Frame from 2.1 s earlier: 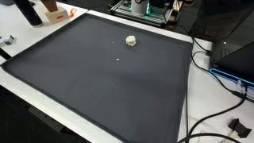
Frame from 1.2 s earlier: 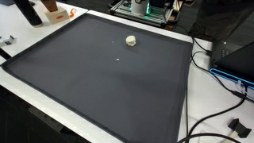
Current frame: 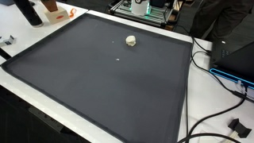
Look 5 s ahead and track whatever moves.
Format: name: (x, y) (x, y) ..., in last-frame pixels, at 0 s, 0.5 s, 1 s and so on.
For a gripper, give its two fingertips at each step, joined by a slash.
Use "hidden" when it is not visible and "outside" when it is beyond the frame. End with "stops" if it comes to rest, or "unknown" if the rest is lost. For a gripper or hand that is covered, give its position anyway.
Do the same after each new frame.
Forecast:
thin wooden stick: hidden hidden hidden hidden hidden hidden hidden (108, 4) (111, 15) (114, 21) (117, 27)
gripper: outside outside outside outside outside outside outside outside (108, 14)/(109, 14) (112, 20)/(113, 20) (112, 22)/(113, 22)

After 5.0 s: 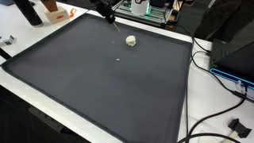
thin wooden stick: (117, 27) (118, 28) (120, 29) (125, 30) (128, 29) (129, 26) (129, 25) (128, 25) (129, 26) (129, 29) (129, 30)
gripper: (112, 22)/(113, 22) (113, 23)/(114, 23) (115, 24)/(116, 24) (121, 25)/(122, 25) (127, 23)/(128, 24) (130, 20)/(132, 22) (132, 18)/(134, 20) (132, 19)/(134, 20) (134, 22)/(136, 24) (135, 25)/(136, 27) (134, 27)/(135, 28)

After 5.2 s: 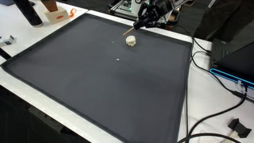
thin wooden stick: (129, 31) (129, 30) (133, 27) (136, 15) (139, 5) (139, 1) (134, 8) (130, 19) (128, 26) (129, 29) (130, 31)
gripper: (134, 27)/(135, 28) (134, 26)/(136, 28) (138, 21)/(139, 23) (143, 8)/(145, 10) outside outside outside (129, 13)/(131, 13) (127, 20)/(129, 20) (129, 22)/(132, 21) (129, 25)/(131, 25)

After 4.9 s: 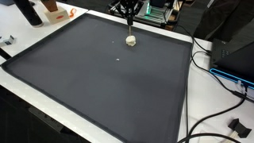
thin wooden stick: (130, 31) (129, 33) (129, 35) (129, 38) (129, 39) (130, 37) (134, 30) (138, 19) (142, 13) (144, 15) (146, 17)
gripper: (129, 24)/(131, 24) (128, 27)/(130, 27) (128, 30)/(130, 29) (128, 33)/(130, 32) (127, 34)/(129, 33) (129, 33)/(131, 32) (133, 23)/(135, 22) (138, 8)/(141, 8) (140, 3)/(142, 3) (140, 6)/(143, 6) (143, 10)/(145, 8)

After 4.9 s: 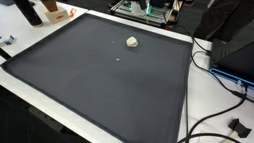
thin wooden stick: (146, 17) (145, 19) (143, 23) (142, 27) (141, 31) (140, 34) (139, 35) (138, 36) (138, 33) (140, 27) (139, 21)
gripper: (142, 9)/(145, 8) (141, 12)/(143, 11) (137, 17)/(140, 15) (136, 21)/(138, 20) (136, 25)/(138, 24) (134, 29)/(136, 28) (133, 31)/(135, 29) (132, 31)/(134, 30) (133, 27)/(135, 26) (135, 22)/(137, 20) (135, 14)/(138, 13)

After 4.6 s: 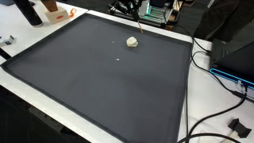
thin wooden stick: (140, 26) (139, 19) (135, 16) (128, 20) (122, 23) (114, 26) (112, 29) (112, 32) (110, 33) (107, 35) (107, 35)
gripper: (135, 20)/(138, 19) (135, 12)/(137, 11) (135, 6)/(138, 5) (134, 7)/(136, 6) (122, 14)/(125, 14) (112, 18)/(115, 19) (112, 22)/(114, 23) (112, 26)/(113, 27) (109, 30)/(110, 32) stops

